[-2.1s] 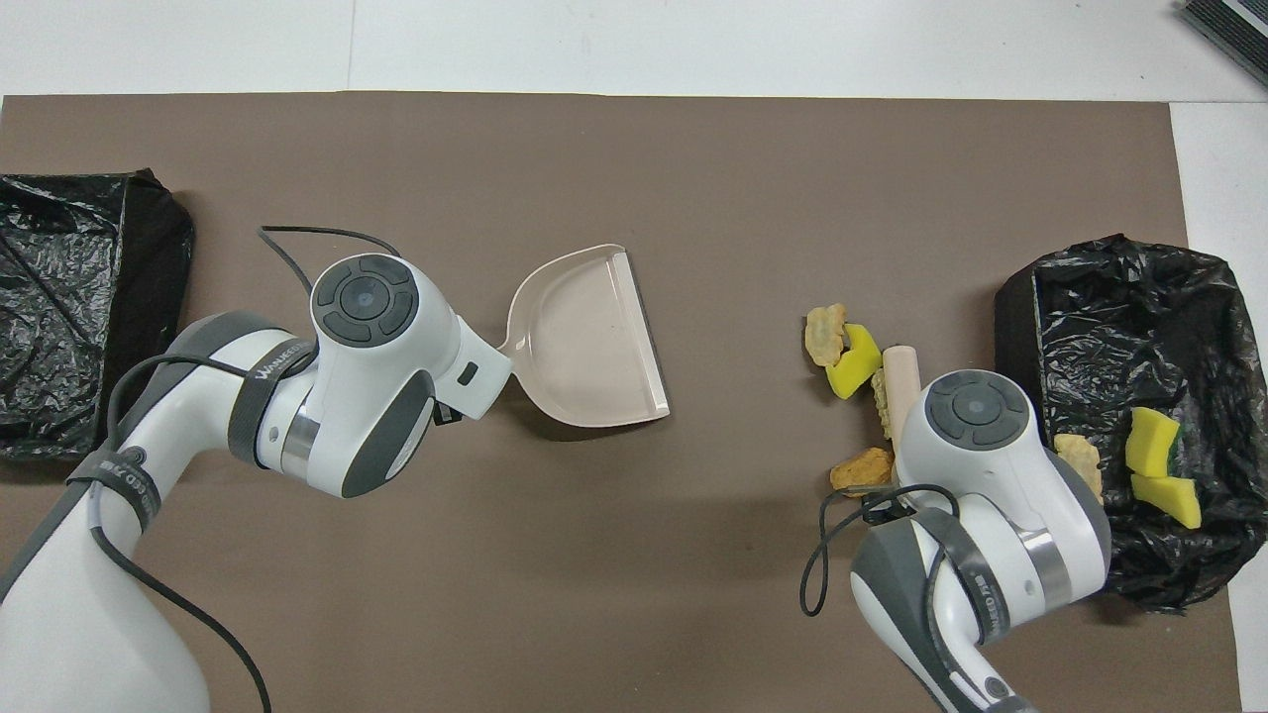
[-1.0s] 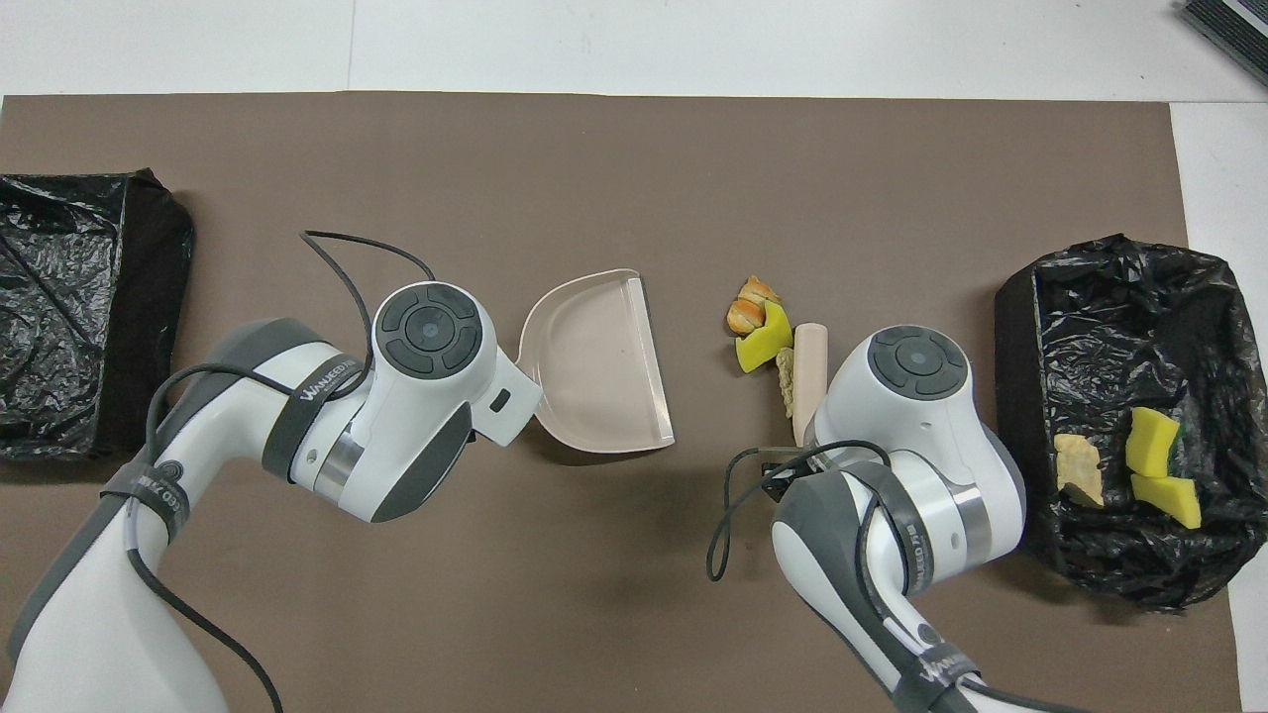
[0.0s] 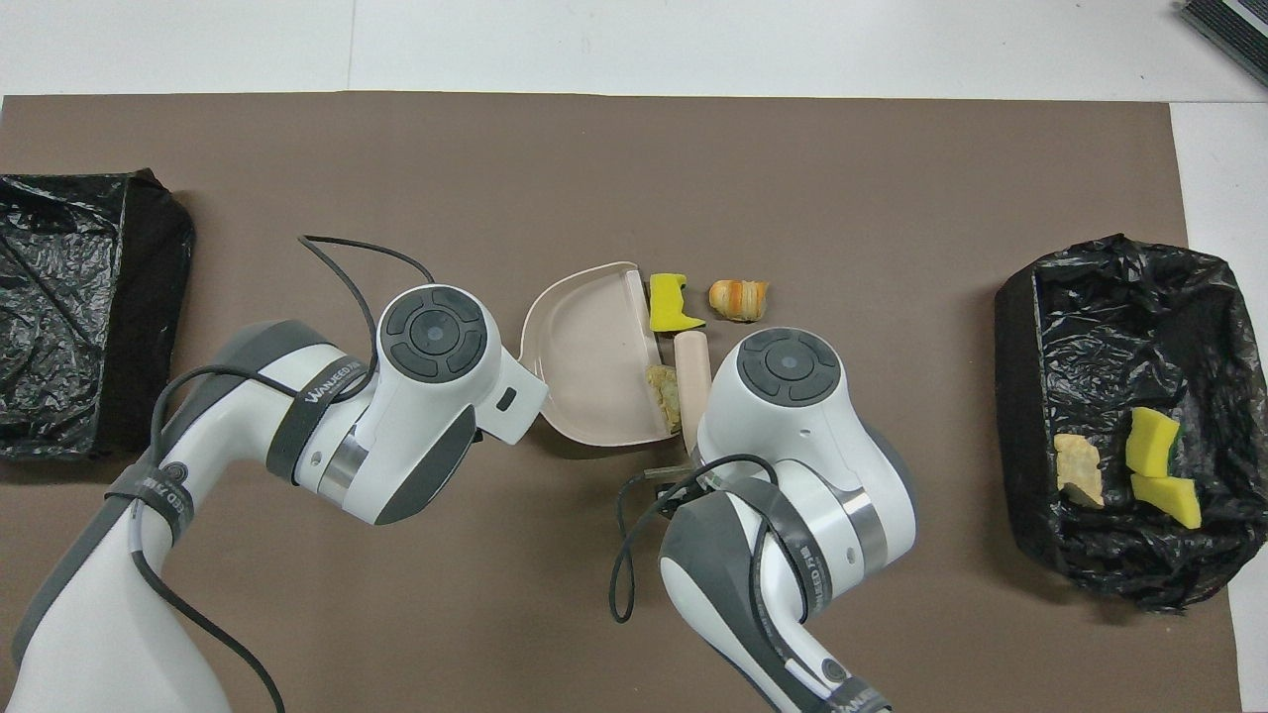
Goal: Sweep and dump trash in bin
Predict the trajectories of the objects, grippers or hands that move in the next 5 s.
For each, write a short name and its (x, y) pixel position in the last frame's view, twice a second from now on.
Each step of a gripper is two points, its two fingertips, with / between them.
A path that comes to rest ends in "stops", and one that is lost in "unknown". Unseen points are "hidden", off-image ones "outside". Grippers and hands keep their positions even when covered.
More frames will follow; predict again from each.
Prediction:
beige dustpan: (588, 360) (590, 357) (590, 356) (588, 355) (587, 355) (584, 355) (584, 354) (575, 360) (564, 394) (562, 429) (564, 438)
beige hand brush: (701, 442) (825, 383) (821, 368) (754, 373) (689, 387) (674, 384) (710, 380) (812, 401) (915, 474) (889, 522) (800, 535)
yellow and green sponge piece: (672, 303) (682, 303) (661, 300) (622, 295) (573, 301) (564, 308) (563, 311) (555, 317) (547, 345) (548, 379) (549, 390)
striped croissant piece: (739, 299) (739, 299) (708, 304) (663, 311) (627, 312) (614, 314) (613, 315) (610, 323) (603, 355) (602, 389) (603, 400)
pale bread chunk: (664, 396) (685, 392) (691, 389) (690, 388) (660, 394) (643, 407) (644, 407) (640, 416) (624, 453) (619, 489) (622, 498)
orange-brown nugget: hidden (838, 481) hidden hidden (838, 481) (838, 481) hidden (838, 481) (838, 481) (828, 481) (767, 480)
robot's left gripper: (462, 400)/(456, 375) (465, 397)/(460, 372) (465, 397)/(460, 372) (464, 398)/(458, 374) (464, 398)/(458, 373) (462, 398)/(456, 374) (462, 398)/(456, 373) (453, 390)/(449, 365) (431, 417)/(430, 391) (432, 451)/(432, 425) (426, 458)/(426, 432)
robot's right gripper: (717, 520)/(696, 522) (845, 461)/(822, 466) (899, 408)/(879, 415) (783, 435)/(764, 442) (720, 454)/(700, 460) (687, 455)/(668, 458) (720, 448)/(699, 452) (847, 453)/(824, 455) (935, 544)/(911, 542) (915, 603)/(892, 600) (806, 603)/(785, 600)

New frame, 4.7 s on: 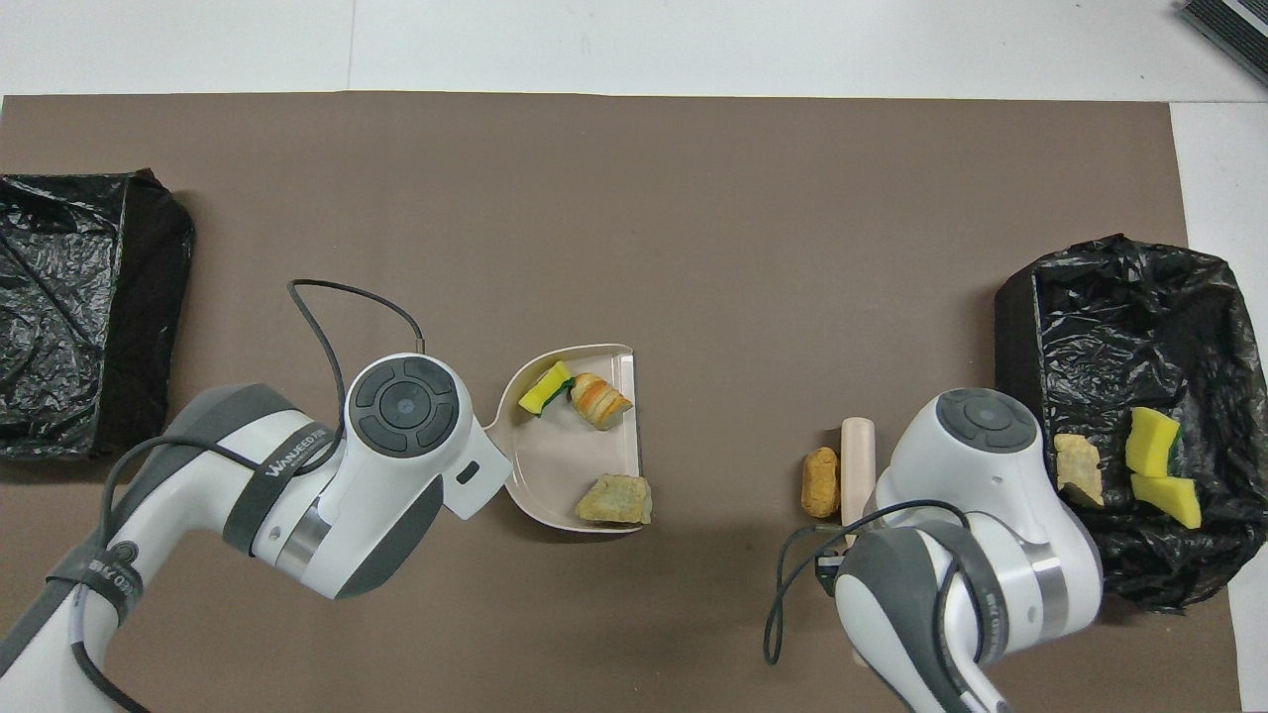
beige dustpan: (559, 438) (568, 438) (573, 436) (571, 430) (550, 396) (535, 376) (438, 331) (279, 312) (124, 310) (27, 320) (0, 312)
beige hand brush: (858, 535) (756, 535) (683, 521) (623, 507) (634, 513) hidden (943, 418) (815, 451) (642, 507) (567, 570) (562, 590)
yellow and green sponge piece: (545, 388) (552, 392) (556, 388) (556, 381) (534, 352) (513, 333) (418, 283) (265, 258) (108, 256) hidden hidden
striped croissant piece: (598, 398) (606, 402) (606, 394) (603, 384) (588, 352) (567, 333) (482, 286) (334, 265) (182, 261) (62, 270) (9, 268)
pale bread chunk: (614, 499) (628, 497) (599, 483) (570, 468) (562, 437) (541, 418) (442, 378) (280, 363) (122, 364) (25, 372) hidden
orange-brown nugget: (820, 481) (728, 479) (665, 453) (612, 428) (606, 400) (585, 380) (493, 339) (336, 321) (179, 320) (61, 330) (9, 322)
robot's left gripper: (426, 454)/(427, 428) (437, 464)/(435, 438) (447, 461)/(446, 435) (439, 451)/(439, 426) (428, 426)/(425, 401) (404, 407)/(401, 382) (303, 361)/(302, 334) (121, 330)/(123, 300) outside outside outside
robot's right gripper: (873, 608)/(850, 605) (755, 609)/(735, 604) (681, 595)/(661, 589) (606, 577)/(585, 569) (631, 588)/(609, 583) (716, 580)/(691, 578) (921, 505)/(895, 503) (856, 514)/(832, 515) (627, 579)/(603, 579) (565, 670)/(542, 670) (573, 671)/(550, 672)

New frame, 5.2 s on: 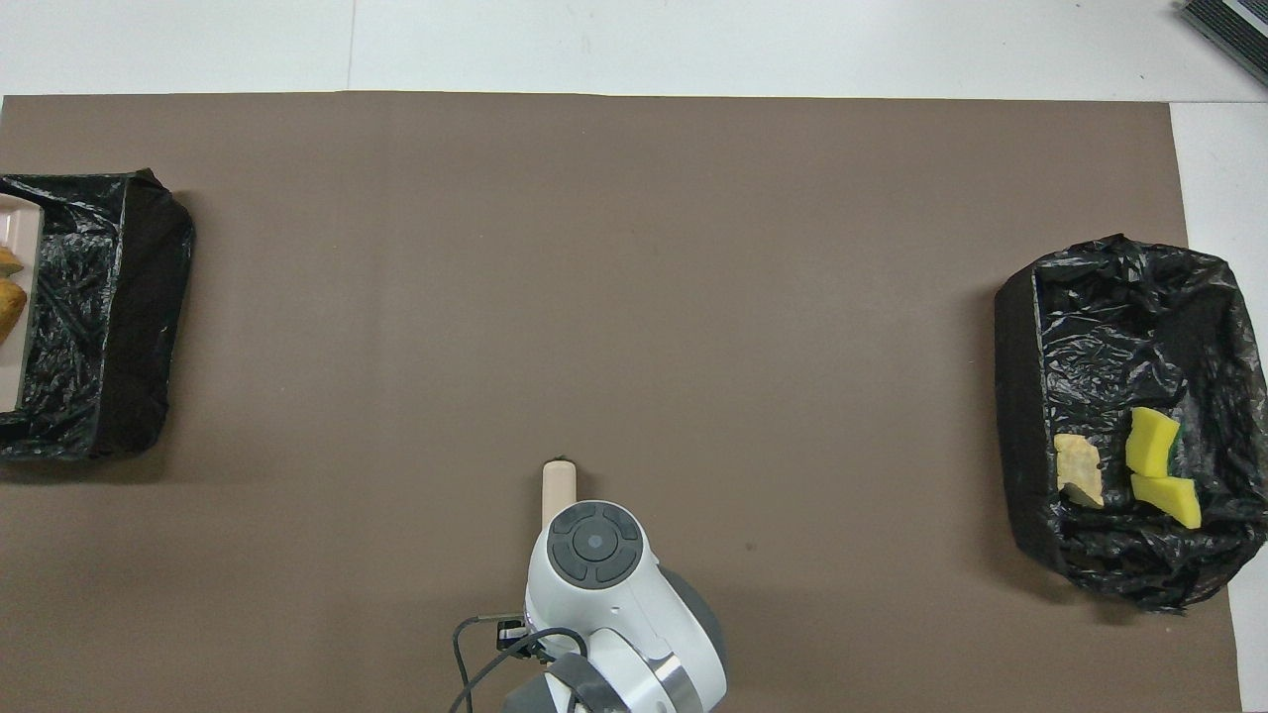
beige dustpan: (0, 301) (0, 307) hidden hidden (74, 270) (235, 228) (367, 207) (491, 217) (564, 247) (569, 269) (569, 269)
striped croissant piece: (0, 261) (8, 272) (31, 268) (28, 269) hidden (28, 269) hidden (28, 269) stops
orange-brown nugget: (0, 311) (64, 361) (78, 365) (81, 366) (81, 366) (81, 366) hidden hidden (81, 366) (81, 366) hidden
robot's left gripper: outside outside outside outside outside (54, 285)/(46, 254) (261, 316)/(238, 295) (438, 347)/(412, 336) (547, 372)/(522, 367) (554, 368)/(508, 366) (460, 315)/(377, 325)
robot's right gripper: (568, 656)/(546, 657) (567, 664)/(545, 665) (596, 643)/(516, 645) (785, 504)/(690, 500) (1001, 334)/(908, 348) (1153, 328)/(1056, 320) (1225, 332)/(1126, 315) (1218, 329)/(1119, 314) stops

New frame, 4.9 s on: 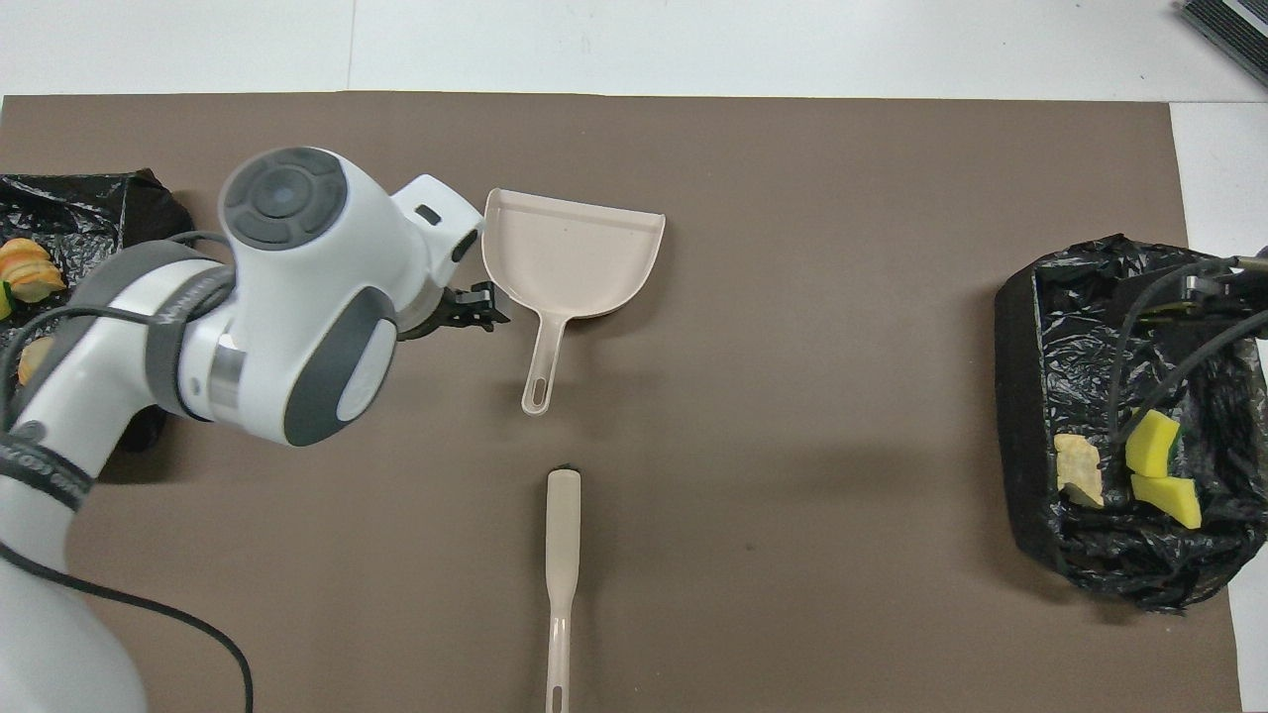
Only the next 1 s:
robot's left gripper: (483, 320)/(402, 329) (275, 325)/(179, 322) (144, 361)/(36, 352)

